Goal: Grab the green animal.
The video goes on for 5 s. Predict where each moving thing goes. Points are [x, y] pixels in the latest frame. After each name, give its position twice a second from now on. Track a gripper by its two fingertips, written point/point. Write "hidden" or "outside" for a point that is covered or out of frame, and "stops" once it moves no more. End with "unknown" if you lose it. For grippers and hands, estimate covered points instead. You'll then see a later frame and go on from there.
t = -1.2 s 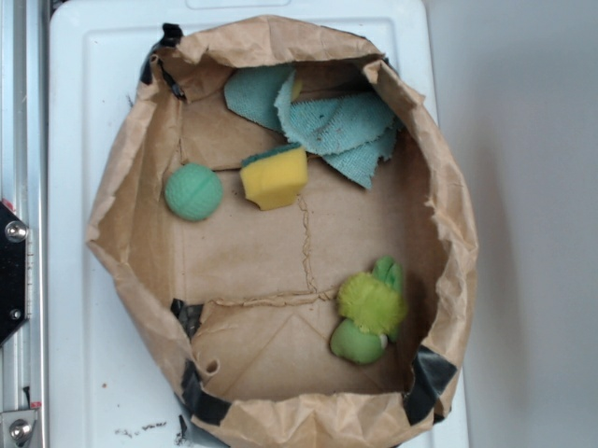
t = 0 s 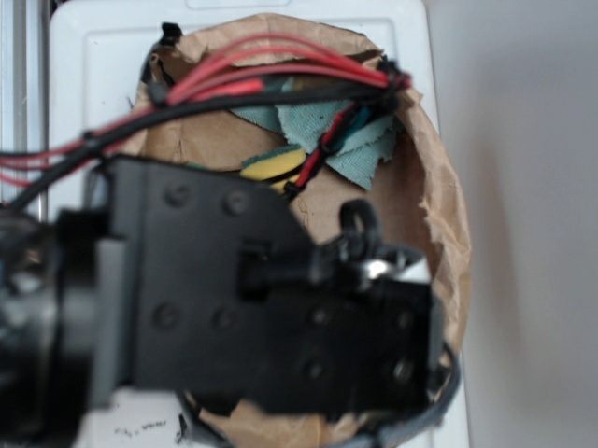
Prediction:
green plush animal: hidden hidden [369, 313] [369, 313] [369, 313] hidden hidden [364, 321] stops
brown paper bag: [285, 233] [289, 238] [290, 236] [289, 234] [288, 237] [287, 245] [290, 245] [292, 239] [292, 233] stops
robot's right gripper: [282, 258]/[353, 333] [352, 216]/[433, 262] [332, 241]/[406, 288] [342, 256]/[421, 308] [365, 273]/[437, 332] [392, 266]/[451, 320] [408, 275]/[442, 304] [430, 253]/[454, 270] [398, 253]/[431, 278] [378, 232]/[455, 297] [358, 236]/[437, 301]

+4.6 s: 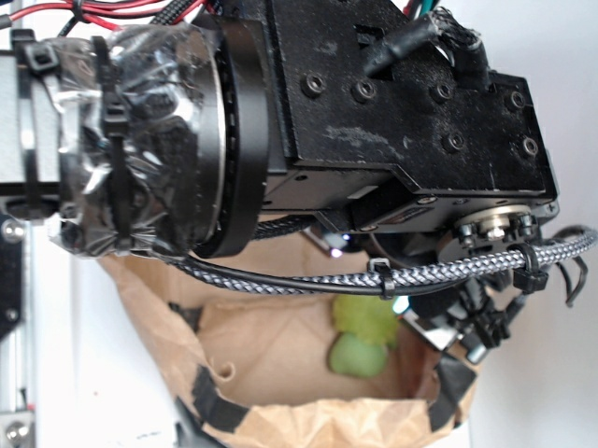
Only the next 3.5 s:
green plush animal: [363, 324] [363, 324] [363, 324] hidden hidden hidden [278, 236] [236, 202]
green ball: hidden hidden [381, 205] [369, 218] [367, 220] [368, 219] [365, 221] [362, 220]
robot's right gripper: [377, 231]/[456, 298] [341, 240]/[418, 301] [331, 264]/[400, 320] [367, 305]/[440, 362] [383, 320]/[446, 367] [385, 305]/[434, 341] [344, 204]/[394, 242] [277, 139]/[323, 186]

